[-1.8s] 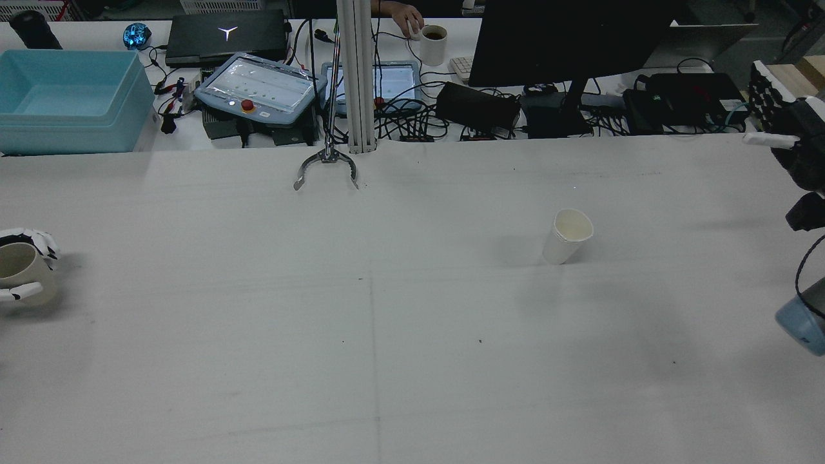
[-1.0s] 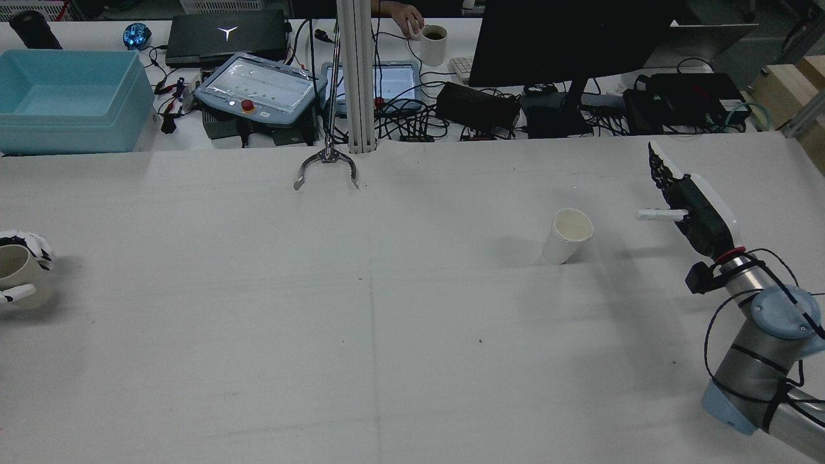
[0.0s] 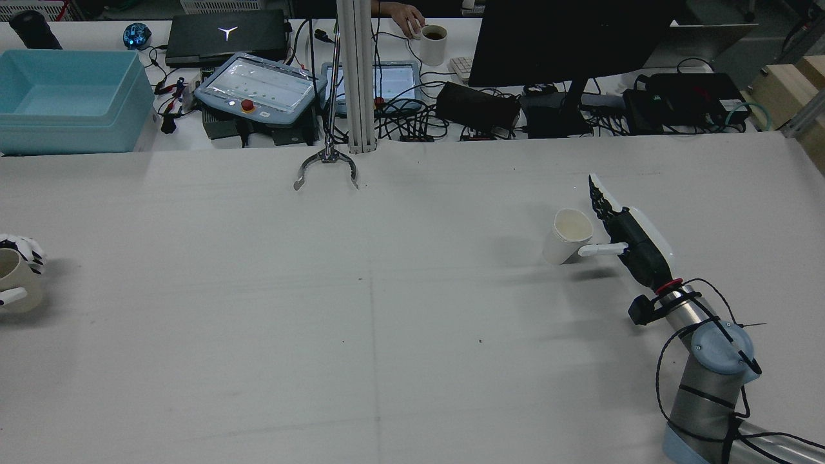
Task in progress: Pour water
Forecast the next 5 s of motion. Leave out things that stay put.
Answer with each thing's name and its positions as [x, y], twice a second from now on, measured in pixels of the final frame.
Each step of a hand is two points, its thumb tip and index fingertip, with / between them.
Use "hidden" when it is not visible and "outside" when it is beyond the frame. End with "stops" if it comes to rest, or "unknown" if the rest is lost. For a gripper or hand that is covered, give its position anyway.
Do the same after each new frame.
right robot hand: [579, 251]/[590, 174] [571, 258]/[585, 181] [567, 253]/[586, 180] [560, 250]/[582, 177] [555, 253]/[576, 178] [552, 257]/[570, 183] [549, 256]/[561, 190] [547, 254]/[553, 197] [548, 248]/[548, 205] [553, 240]/[545, 214] [554, 240]/[545, 221]
human hand: [424, 26]/[419, 34] [451, 9]/[444, 15] [422, 6]/[413, 13] [398, 10]/[390, 21] outside outside outside outside outside outside outside

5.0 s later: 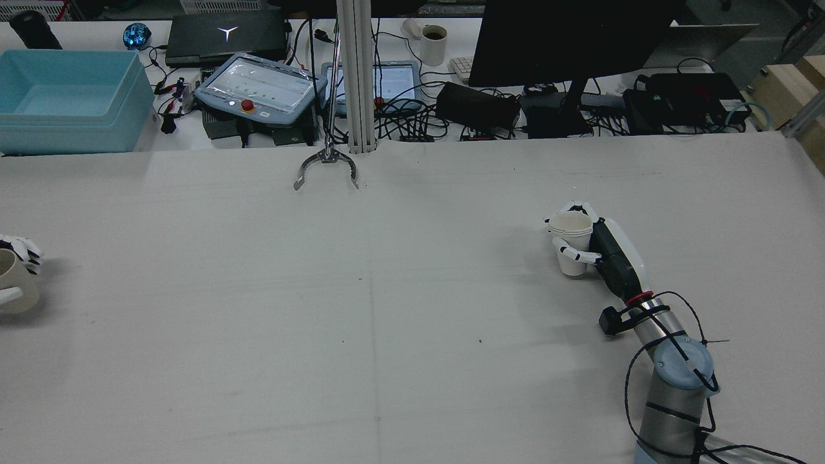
white paper cup: [572, 241] [573, 229] [583, 194] [585, 166] [579, 145] [549, 125] [482, 133] [469, 153] [459, 157] [450, 160] [486, 147]
beige cup: [5, 280] [6, 279] [34, 255] [119, 244] [243, 242] [334, 249] [342, 253] [342, 253] [357, 255] [372, 257] [321, 247]
left robot hand: [22, 293]/[41, 258] [23, 292]/[42, 257] [54, 268]/[73, 236] [139, 259]/[156, 227] [261, 260]/[276, 227] [351, 270]/[364, 236] [358, 273]/[372, 240] [359, 273]/[373, 240] [374, 276]/[388, 242] [389, 279]/[403, 244] [338, 266]/[353, 233]
right robot hand: [554, 240]/[545, 222] [557, 232]/[546, 210] [564, 198]/[555, 172] [564, 171]/[555, 144] [558, 149]/[551, 123] [529, 133]/[521, 103] [466, 154]/[455, 106] [456, 179]/[442, 123] [452, 186]/[431, 125] [448, 192]/[420, 128] [481, 173]/[455, 112]

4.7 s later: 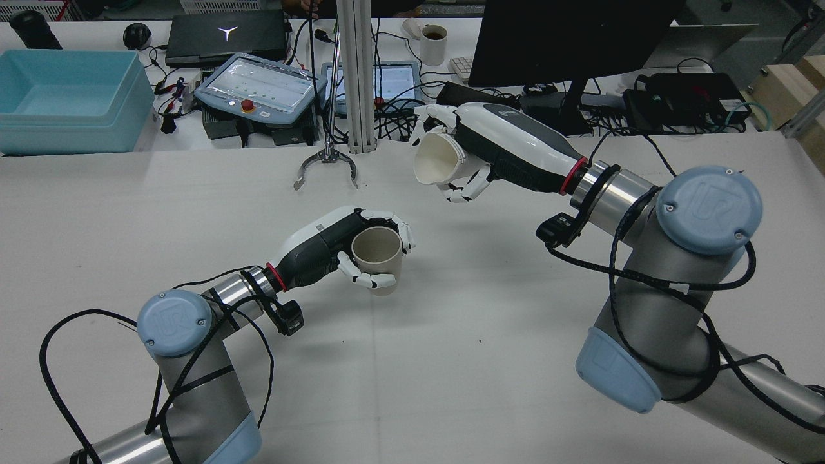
white paper cup: [446, 161] [511, 138] [577, 114] [626, 107] [642, 134] [646, 154] [644, 155] stops
beige cup: [378, 258] [287, 240] [195, 222] [100, 223] [23, 257] [3, 277] [0, 282] [0, 284] [0, 283] [8, 278] [30, 269]
left robot hand: [394, 280]/[409, 245] [304, 258]/[318, 225] [213, 237]/[228, 205] [119, 237]/[135, 204] [44, 270]/[60, 231] [19, 290]/[37, 243] [11, 297]/[32, 245] [9, 299]/[31, 244] [8, 297]/[29, 239] [8, 294]/[26, 226] outside
right robot hand: [446, 195]/[416, 129] [503, 160]/[479, 102] [560, 125]/[541, 75] [603, 110]/[590, 66] [621, 137]/[611, 94] [627, 157]/[617, 115] [625, 157]/[614, 116] [624, 156]/[612, 116] [624, 156]/[612, 116] [623, 158]/[612, 117] [622, 164]/[610, 122]
human hand: [318, 8]/[312, 15] [322, 14]/[314, 23] [325, 19]/[317, 30] stops

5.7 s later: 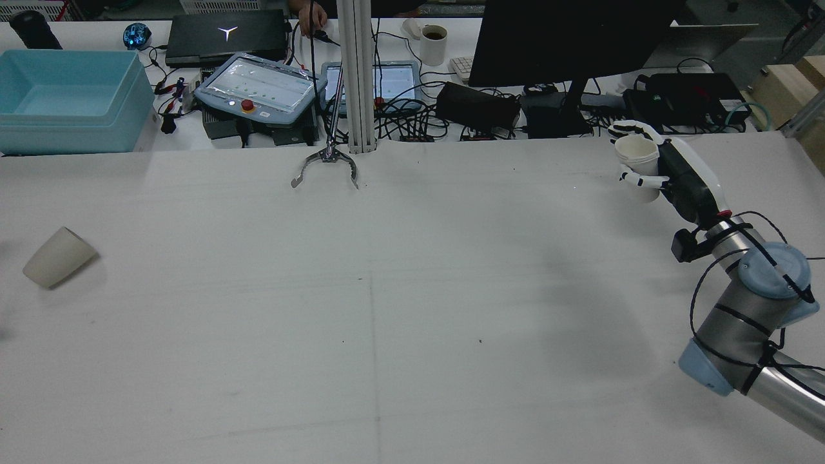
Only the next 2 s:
white paper cup: [641, 165] [624, 196] [628, 213] [632, 218] [615, 231]
right robot hand: [620, 171]/[608, 128] [605, 200]/[592, 160] [608, 215]/[598, 175] [610, 221]/[610, 172] [604, 230]/[610, 169]

